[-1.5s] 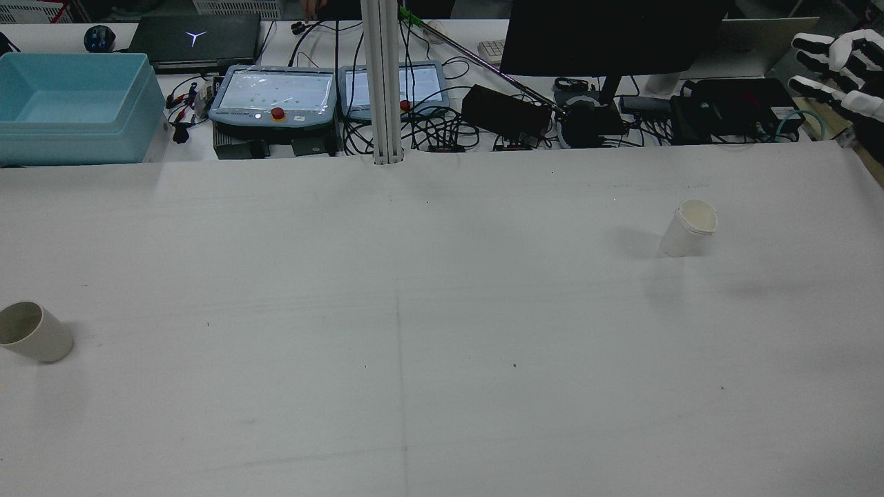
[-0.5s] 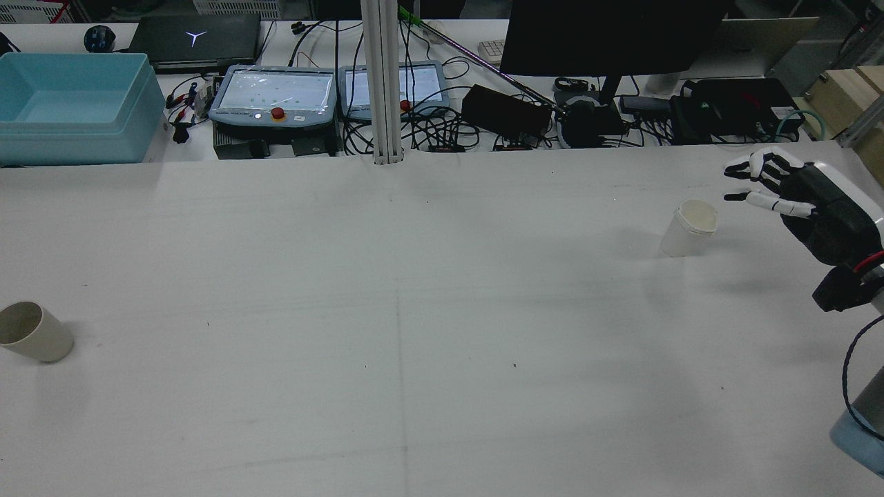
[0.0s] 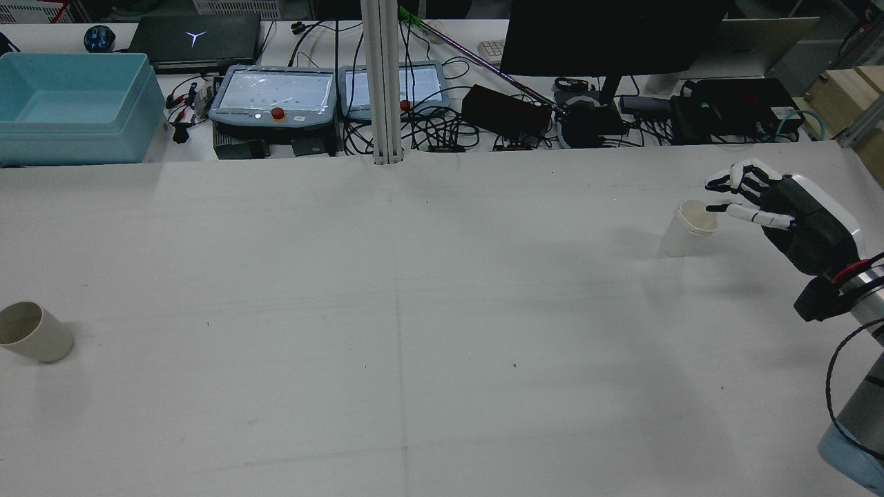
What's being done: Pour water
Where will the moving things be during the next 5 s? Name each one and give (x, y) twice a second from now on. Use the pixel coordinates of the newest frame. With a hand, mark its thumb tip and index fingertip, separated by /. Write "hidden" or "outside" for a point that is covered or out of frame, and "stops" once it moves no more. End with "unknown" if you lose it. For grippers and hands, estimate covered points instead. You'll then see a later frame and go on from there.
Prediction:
beige paper cup: (36, 333) (36, 333) (36, 333) (36, 333) (36, 333) (37, 330) (36, 325) (35, 321) (33, 315) (31, 309) (35, 297)
left robot hand: outside outside outside (0, 382)/(33, 268) (16, 382)/(48, 272) (37, 374)/(76, 273) (49, 365)/(86, 273) (56, 354)/(86, 273) (62, 344)/(86, 273) (62, 335)/(87, 270) (68, 323)/(93, 260)
right robot hand: (706, 208)/(706, 185) (741, 226)/(745, 206) (776, 243)/(784, 226) (811, 261)/(824, 247) (812, 262)/(825, 247) (815, 263)/(824, 249) (818, 264)/(825, 250) (821, 265)/(827, 251) (823, 266)/(829, 252) (822, 272)/(828, 258) (812, 264)/(815, 247)

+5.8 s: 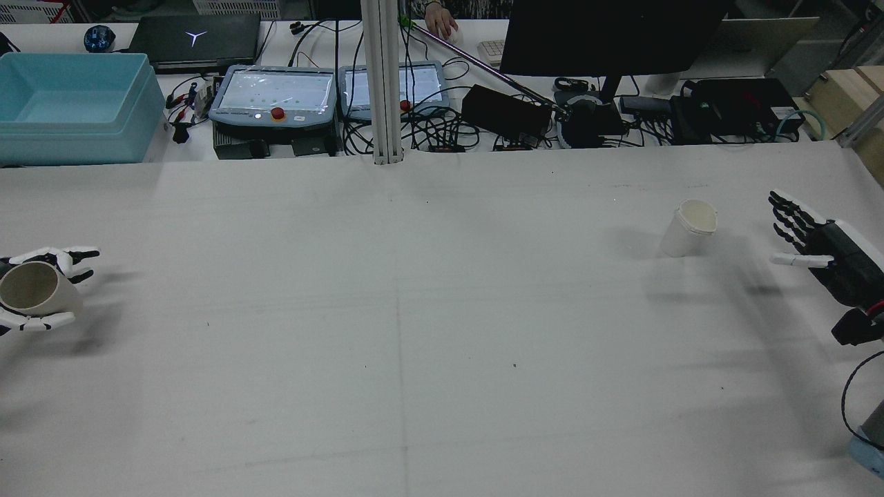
beige paper cup: (40, 290) (39, 289) (39, 287) (32, 286) (25, 285) (63, 298) (188, 301) (287, 293) (317, 286) (333, 280) (323, 284)
white paper cup: (689, 228) (689, 228) (689, 228) (684, 228) (678, 228) (686, 172) (653, 50) (538, 8) (461, 87) (402, 188) (444, 189)
left robot hand: (75, 316)/(99, 251) (75, 314)/(99, 250) (75, 312)/(99, 247) (66, 311)/(90, 245) (56, 309)/(81, 243) (97, 324)/(125, 260) (216, 331)/(243, 273) (314, 325)/(337, 273) (343, 317)/(361, 266) (358, 310)/(371, 259) (349, 315)/(363, 264)
right robot hand: (771, 258)/(772, 192) (720, 242)/(721, 191) (691, 249)/(705, 198) (675, 248)/(688, 200) (659, 245)/(669, 201) (663, 188)/(677, 141) (622, 67)/(640, 32) (515, 35)/(524, 0) (453, 116)/(445, 70) (410, 217)/(382, 157) (448, 223)/(422, 147)

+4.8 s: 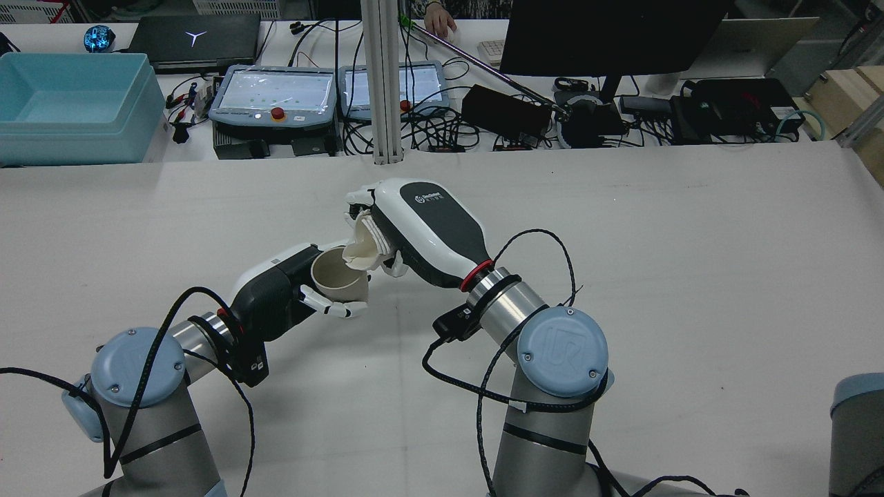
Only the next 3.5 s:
beige paper cup: (341, 276) (303, 293) (200, 304) (49, 279) hidden hidden hidden hidden
white paper cup: (370, 242) (529, 129) (791, 33) (817, 92) (760, 162) (723, 212) (751, 232) (749, 271)
left robot hand: (366, 306)/(376, 255) (329, 324)/(348, 273) (228, 333)/(255, 281) (73, 300)/(109, 246) outside outside outside outside
right robot hand: (387, 271)/(348, 204) (519, 168)/(506, 81) (750, 51)/(755, 6) (781, 109)/(787, 68) (733, 176)/(737, 138) (700, 221)/(704, 182) (731, 231)/(737, 174) (758, 246)/(764, 164)
human hand: (456, 30)/(446, 39) (456, 30)/(446, 39) (456, 30)/(445, 39) (456, 30)/(446, 39) (455, 30)/(446, 38) (455, 22)/(446, 30) (457, 7)/(446, 12) outside

